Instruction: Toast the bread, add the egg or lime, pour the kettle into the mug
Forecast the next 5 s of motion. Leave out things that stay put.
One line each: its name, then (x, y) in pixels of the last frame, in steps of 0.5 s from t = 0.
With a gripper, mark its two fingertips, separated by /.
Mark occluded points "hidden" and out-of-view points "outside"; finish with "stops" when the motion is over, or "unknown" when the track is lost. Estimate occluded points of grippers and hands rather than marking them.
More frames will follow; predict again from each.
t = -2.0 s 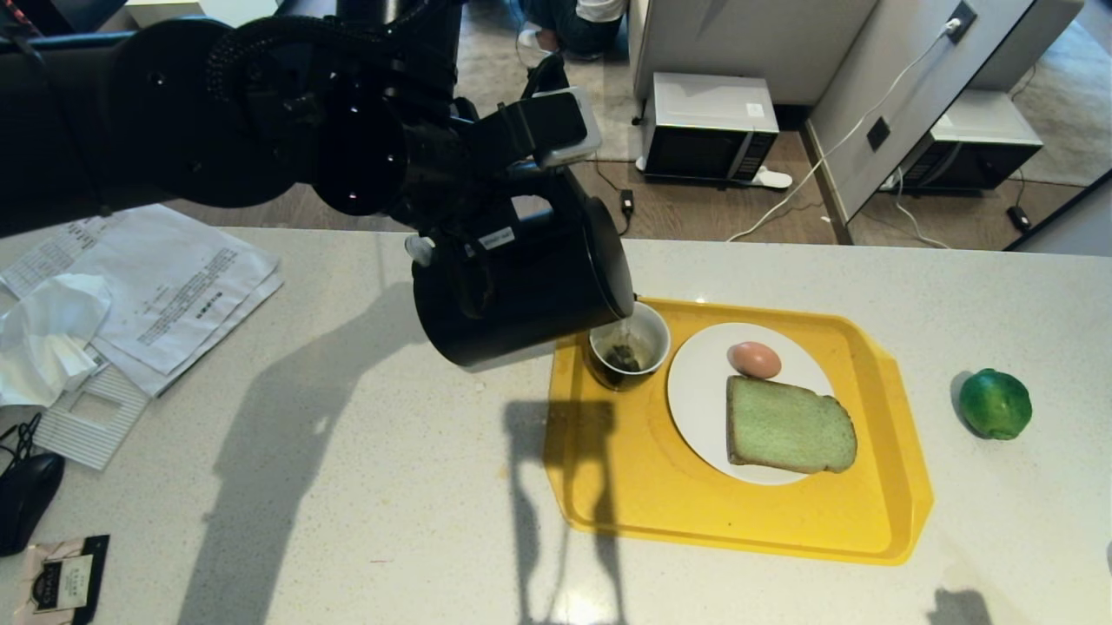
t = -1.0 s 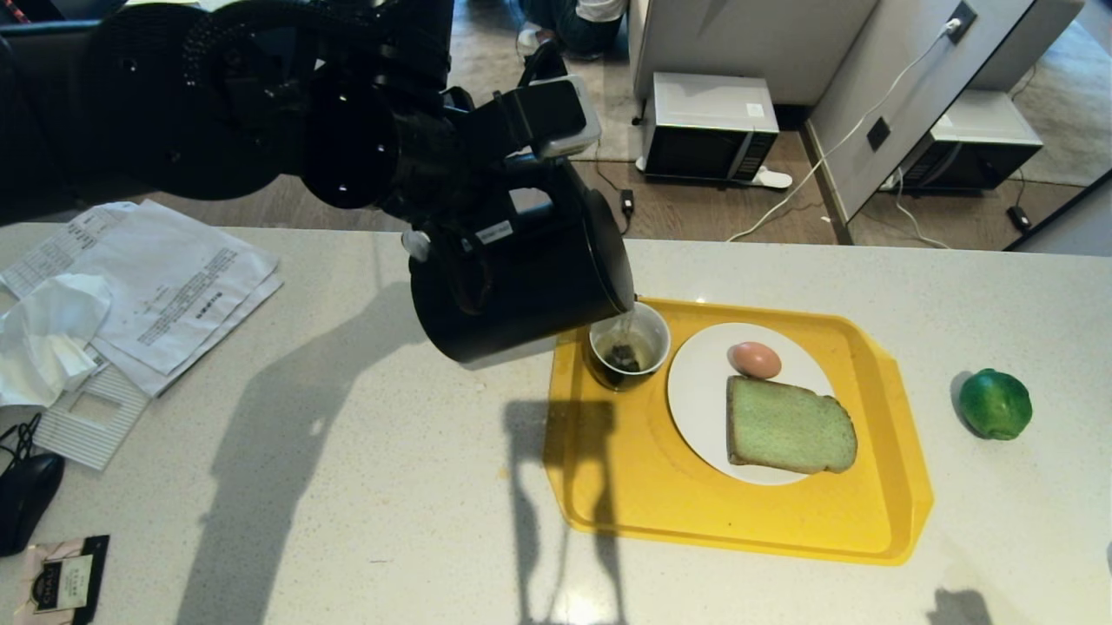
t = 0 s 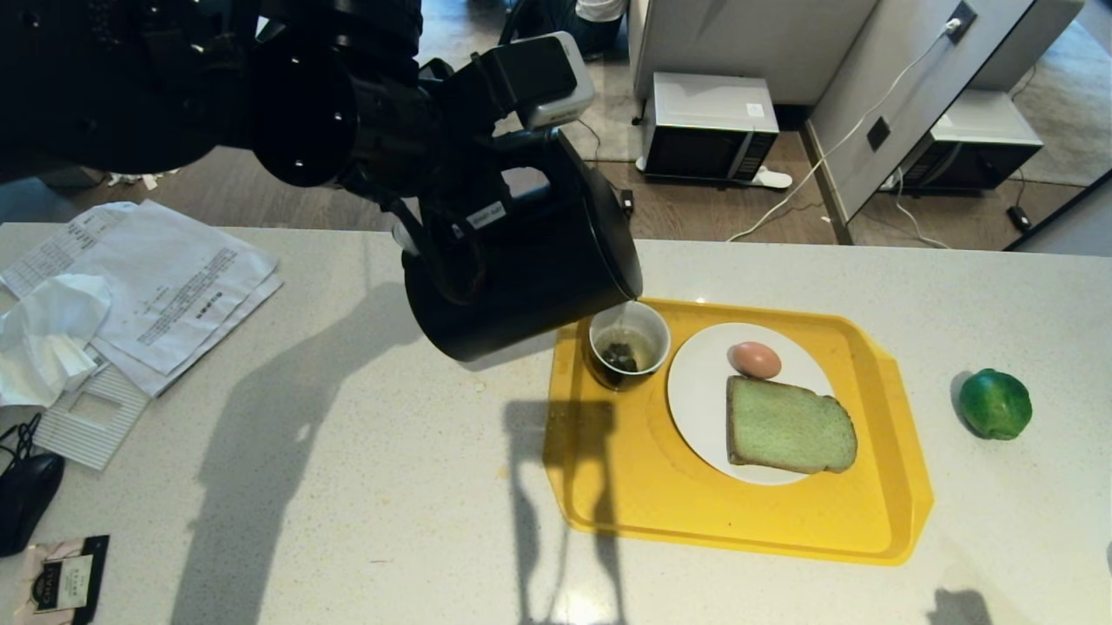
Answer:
black electric kettle: (523, 255) (524, 247) (527, 238) (522, 243) (513, 259) (490, 272) (481, 255) (497, 252) (511, 275) (515, 290) (504, 305)
robot's left gripper: (517, 147)/(532, 182) (514, 135)/(531, 171) (512, 122)/(531, 158) (498, 117)/(522, 153) (467, 152)/(494, 183) (436, 182)/(466, 205) (421, 175)/(452, 191) (443, 186)/(473, 199) (463, 205)/(491, 218) (463, 222)/(491, 234) (443, 258)/(470, 271)

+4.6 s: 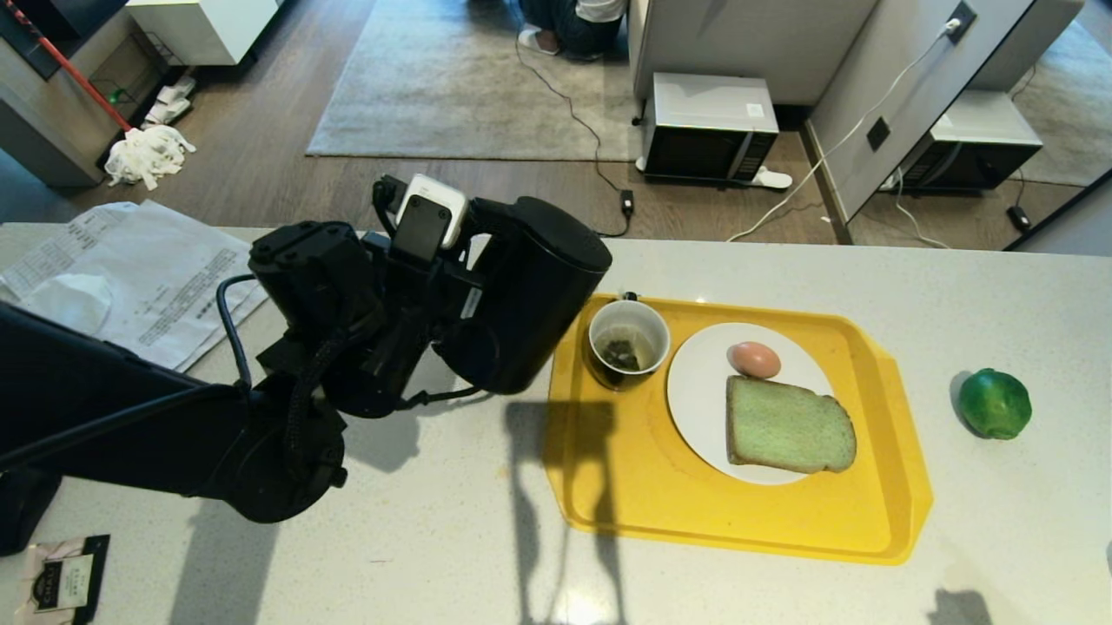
black electric kettle: (516, 293) (500, 308) (480, 323) (469, 329) (461, 328) (458, 323) (454, 322) (450, 325) (454, 326) stops
robot's left gripper: (461, 229)/(489, 242) (436, 265)/(462, 277) (401, 291)/(427, 302) (385, 310)/(410, 321) (375, 317)/(400, 328) (371, 301)/(397, 311) (368, 300)/(394, 310) (355, 305)/(410, 325) (338, 308)/(415, 336) (338, 311)/(424, 345) (307, 349)/(402, 389)

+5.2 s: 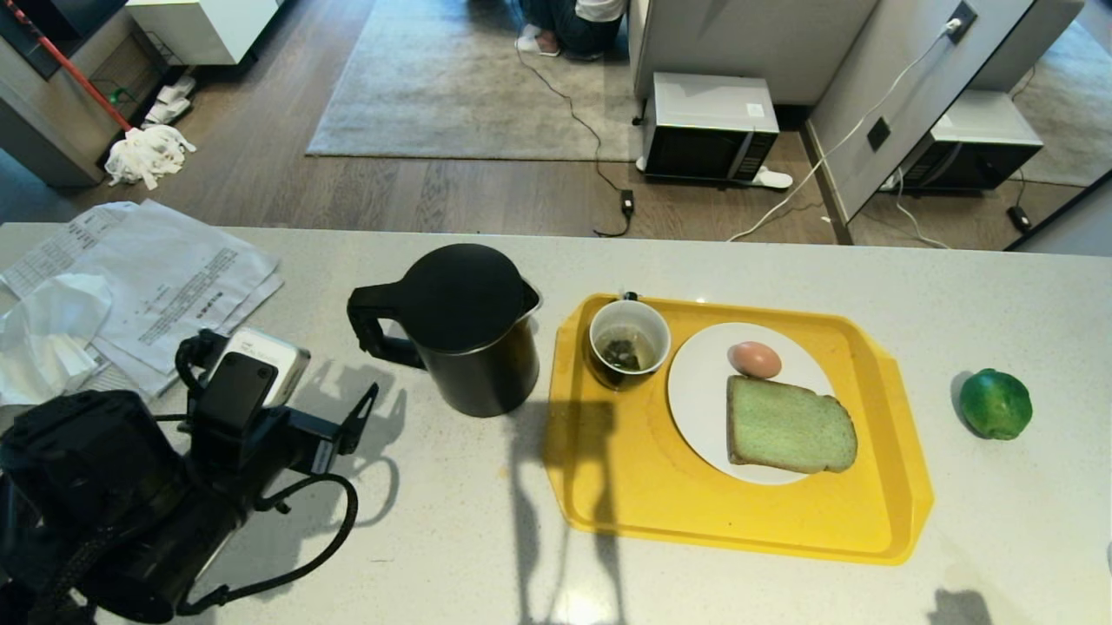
robot's left gripper: (291, 350)/(391, 393) (288, 339)/(347, 363) (269, 265)/(271, 265) (160, 225)/(164, 226) (6, 380)/(9, 381) outside outside outside outside outside outside

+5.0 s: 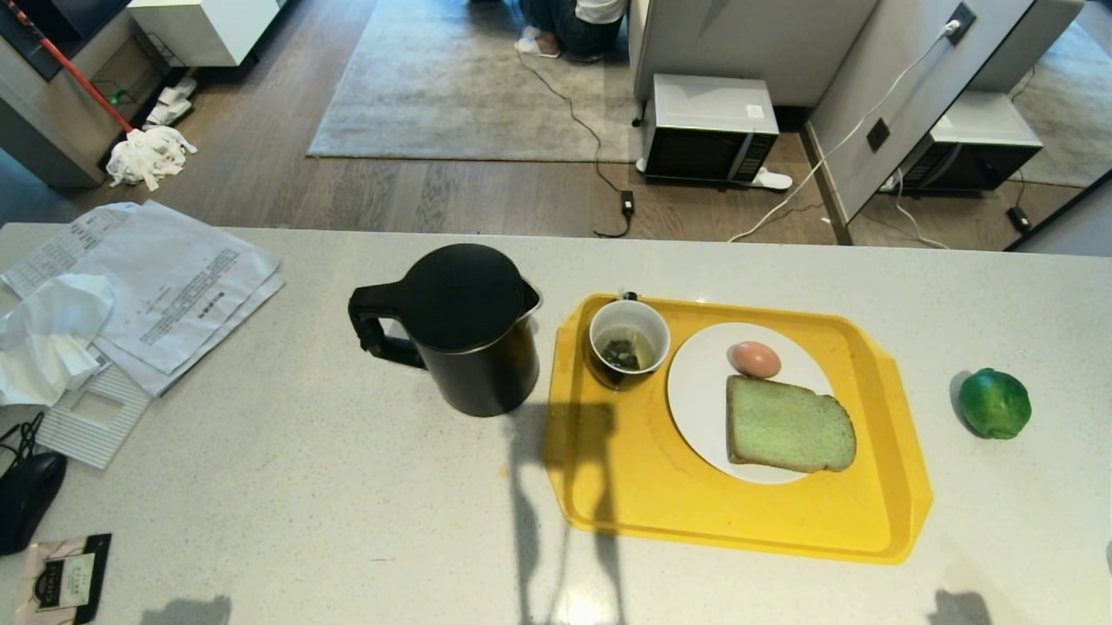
black electric kettle: (462, 328) (462, 328) (463, 327) (463, 325) (461, 324) (460, 321) (459, 319) (465, 326) (474, 341) stops

